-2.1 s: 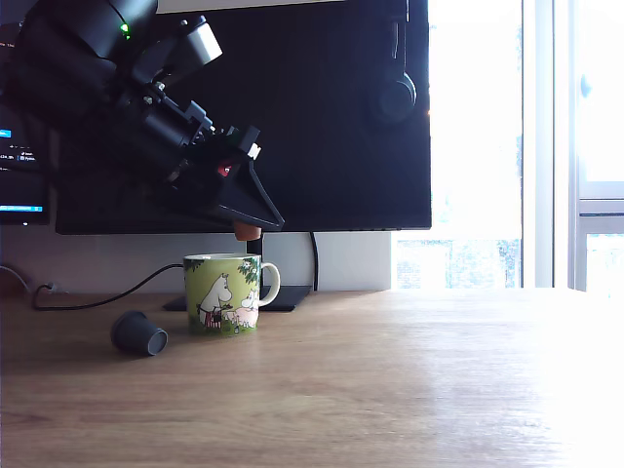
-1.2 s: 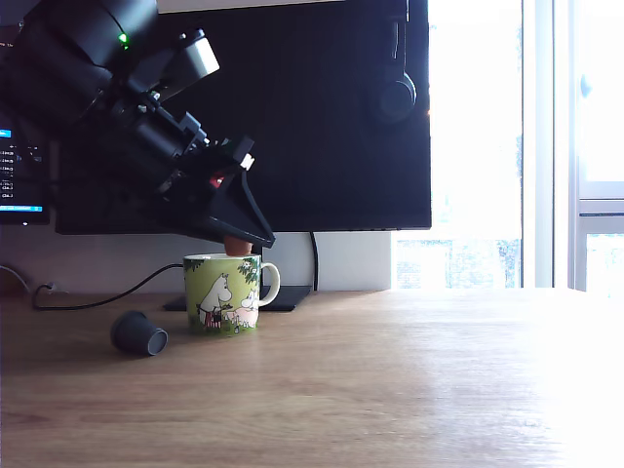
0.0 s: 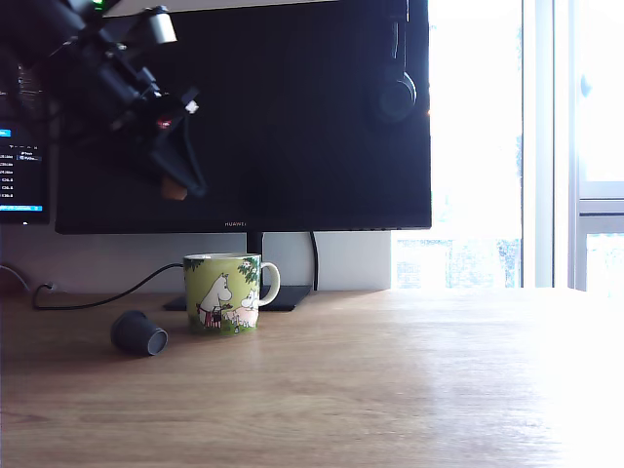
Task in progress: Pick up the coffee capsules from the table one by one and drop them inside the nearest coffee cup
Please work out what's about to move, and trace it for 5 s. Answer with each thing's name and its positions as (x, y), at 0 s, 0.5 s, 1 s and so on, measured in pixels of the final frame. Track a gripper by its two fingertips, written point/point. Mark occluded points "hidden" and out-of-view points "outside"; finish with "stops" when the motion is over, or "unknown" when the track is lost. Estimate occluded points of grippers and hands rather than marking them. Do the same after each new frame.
orange coffee capsule: (175, 186) (204, 214) (209, 225) (208, 226) (210, 225) hidden hidden hidden hidden hidden hidden
gripper: (184, 197)/(200, 194) (212, 228)/(227, 226) (215, 241)/(230, 239) (214, 242)/(229, 239) (209, 240)/(236, 237) (203, 240)/(246, 234) (233, 209)/(247, 206) (206, 168)/(206, 168) (127, 181)/(128, 181) (79, 251)/(80, 251) (65, 275)/(66, 275)

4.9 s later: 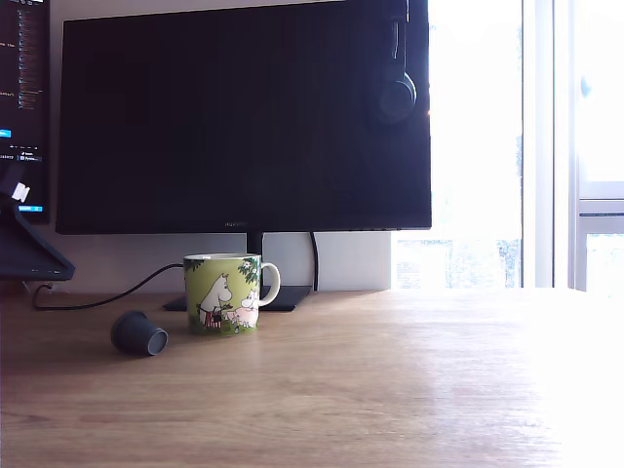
dark grey coffee capsule: (138, 333) (138, 333) (138, 333) (138, 333) (138, 333) (138, 333) (138, 333) (138, 314) (136, 282) (135, 250) (156, 229)
gripper: (65, 275)/(66, 274) (49, 297)/(62, 294) (51, 284)/(95, 279) (62, 274)/(122, 270) (82, 304)/(140, 304) (107, 332)/(165, 335) (110, 348)/(164, 351) (134, 335)/(162, 337) (130, 327)/(158, 328) (132, 227)/(159, 225) (156, 217)/(182, 213)

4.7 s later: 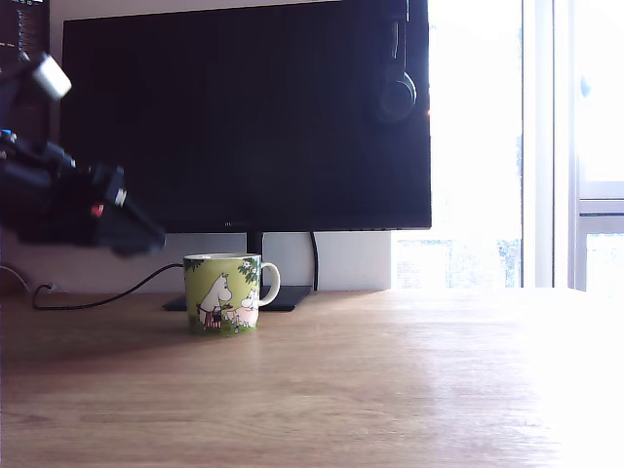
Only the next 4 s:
dark grey coffee capsule: (135, 237) (170, 224) (202, 217) (209, 221) (208, 216) (209, 215) hidden hidden hidden
gripper: (130, 242)/(157, 241) (171, 195)/(197, 189) (200, 234)/(225, 228) (206, 226)/(231, 220) (206, 226)/(231, 221) (203, 226)/(233, 219) (198, 228)/(237, 220) (203, 171)/(218, 167) (106, 197)/(106, 197)

